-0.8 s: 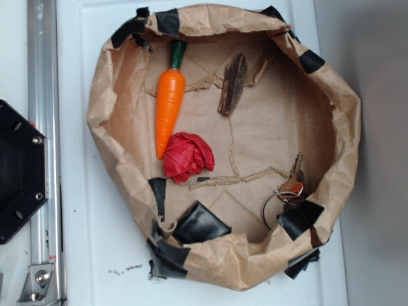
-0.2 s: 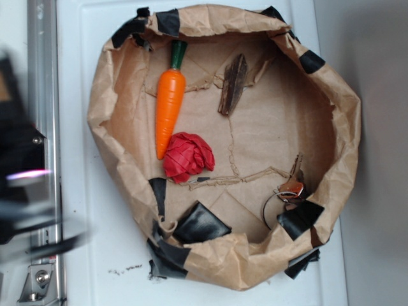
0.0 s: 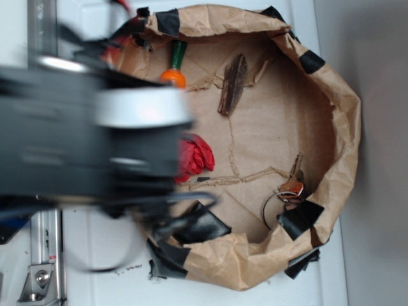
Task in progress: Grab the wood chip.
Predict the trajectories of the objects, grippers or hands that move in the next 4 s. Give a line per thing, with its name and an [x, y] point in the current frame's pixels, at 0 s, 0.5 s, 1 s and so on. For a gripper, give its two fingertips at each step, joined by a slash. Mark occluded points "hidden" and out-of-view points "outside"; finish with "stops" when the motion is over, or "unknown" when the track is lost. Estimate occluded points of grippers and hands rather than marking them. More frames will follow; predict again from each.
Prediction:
brown wood chip: [233, 85] [233, 85] [233, 85] [233, 85] hidden [233, 85] [243, 89] [253, 97] [258, 103]
black robot gripper: [145, 186]/[115, 113] [188, 158]/[154, 98] [215, 133]/[177, 79] [219, 117]/[183, 65] [234, 113]/[200, 65] [248, 106]/[215, 65] [258, 100]/[236, 74] [266, 100]/[251, 84] [268, 103]/[258, 91]

